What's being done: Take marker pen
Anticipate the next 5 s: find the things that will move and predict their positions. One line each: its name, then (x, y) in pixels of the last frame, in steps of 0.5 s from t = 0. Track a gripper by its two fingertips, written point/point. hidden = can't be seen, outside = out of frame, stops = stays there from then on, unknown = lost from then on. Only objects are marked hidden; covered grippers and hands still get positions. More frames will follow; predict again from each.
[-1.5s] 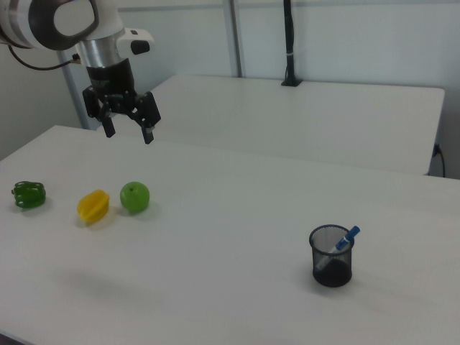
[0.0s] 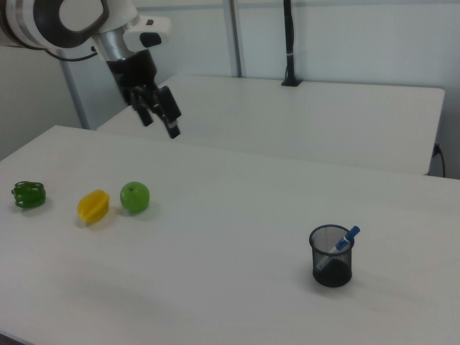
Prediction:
blue and white marker pen: (337, 249) (337, 249) (337, 249) (337, 249) (337, 249) (337, 248) (337, 248) (338, 246) (339, 245) (329, 200) (300, 164)
gripper: (176, 135)/(151, 125) (237, 138)/(222, 120) (292, 166)/(284, 143) (322, 192)/(315, 173) (343, 227)/(337, 207) (353, 241)/(347, 222) (356, 242)/(351, 228) (355, 238)/(353, 232) (356, 234)/(354, 228) (359, 192)/(357, 186) (322, 133)/(320, 128)

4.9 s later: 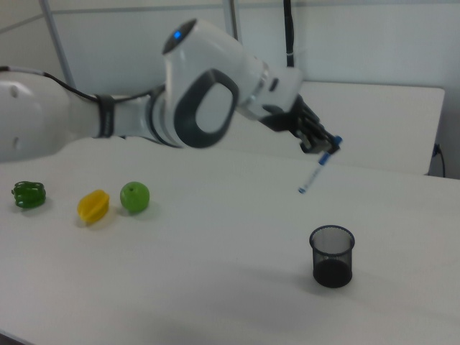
blue and white marker pen: (321, 165) (243, 164) (165, 163) (147, 183) (148, 211) (152, 233) (161, 244) (159, 244) stops
gripper: (338, 150)/(335, 145) (265, 107)/(262, 102) (184, 133)/(180, 130) (144, 168)/(137, 167) (151, 200)/(145, 199) (167, 216)/(161, 215) (175, 229)/(170, 228) (177, 231)/(168, 229) (187, 226)/(159, 219) (175, 183)/(149, 173) (134, 153)/(114, 139)

